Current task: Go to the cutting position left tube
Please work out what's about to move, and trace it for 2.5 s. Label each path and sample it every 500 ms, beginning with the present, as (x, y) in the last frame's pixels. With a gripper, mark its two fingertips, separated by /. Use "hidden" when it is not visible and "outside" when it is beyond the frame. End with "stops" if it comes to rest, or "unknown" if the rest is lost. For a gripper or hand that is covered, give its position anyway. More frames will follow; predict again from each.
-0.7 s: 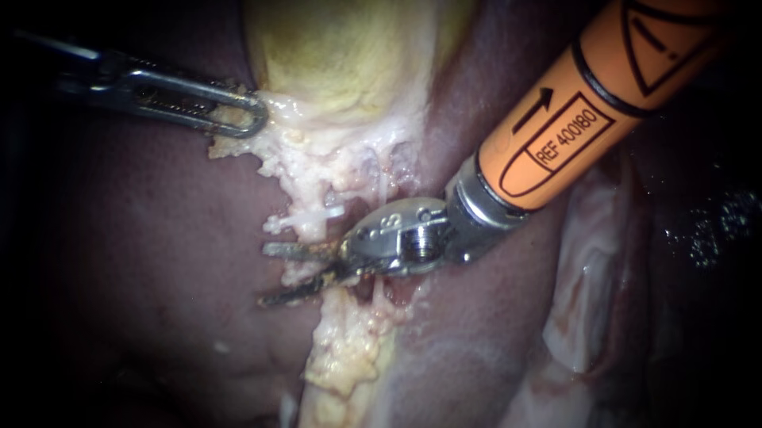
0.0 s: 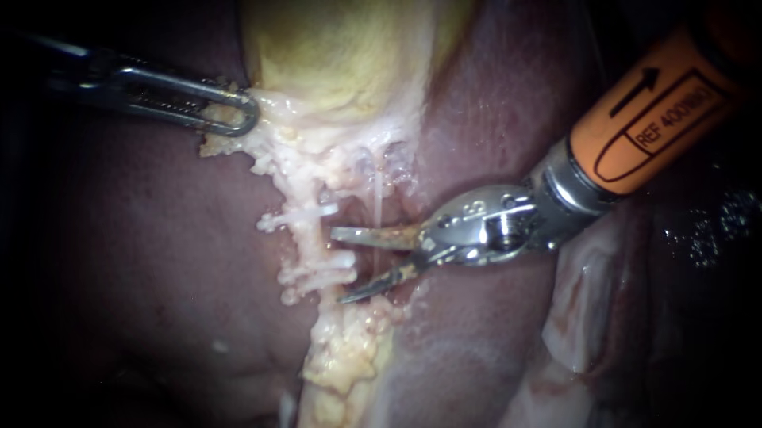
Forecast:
right gripper: (330, 234)/(338, 301) (358, 225)/(364, 289) (350, 219)/(356, 281) (309, 226)/(306, 285) (270, 232)/(270, 290) (243, 228)/(246, 284)

